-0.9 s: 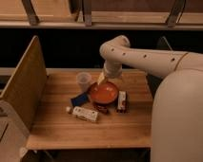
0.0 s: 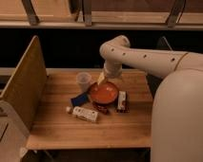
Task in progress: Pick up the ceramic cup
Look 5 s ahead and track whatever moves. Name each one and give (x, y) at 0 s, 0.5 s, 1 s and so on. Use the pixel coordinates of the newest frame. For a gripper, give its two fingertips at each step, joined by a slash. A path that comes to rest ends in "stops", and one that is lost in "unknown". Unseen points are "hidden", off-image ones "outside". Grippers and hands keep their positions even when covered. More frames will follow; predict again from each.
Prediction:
robot's right gripper: (100, 86)/(121, 82) (100, 86)/(121, 82) (100, 86)/(121, 82) (99, 79)/(119, 73) (96, 69)/(114, 63) (94, 71)/(112, 65) (91, 76)/(108, 70) (89, 77)/(105, 72) (84, 79)/(100, 72) (80, 81)/(95, 73) (82, 81)/(96, 74)

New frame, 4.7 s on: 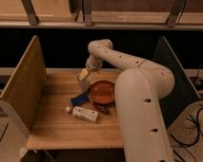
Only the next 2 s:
translucent plastic cup: (84, 82) (83, 82) (82, 82) (80, 83) (78, 74)
robot's right gripper: (81, 81)/(96, 74) (81, 81)/(96, 75) (81, 81)/(90, 76) (84, 79)/(86, 79) (83, 71)/(84, 71)

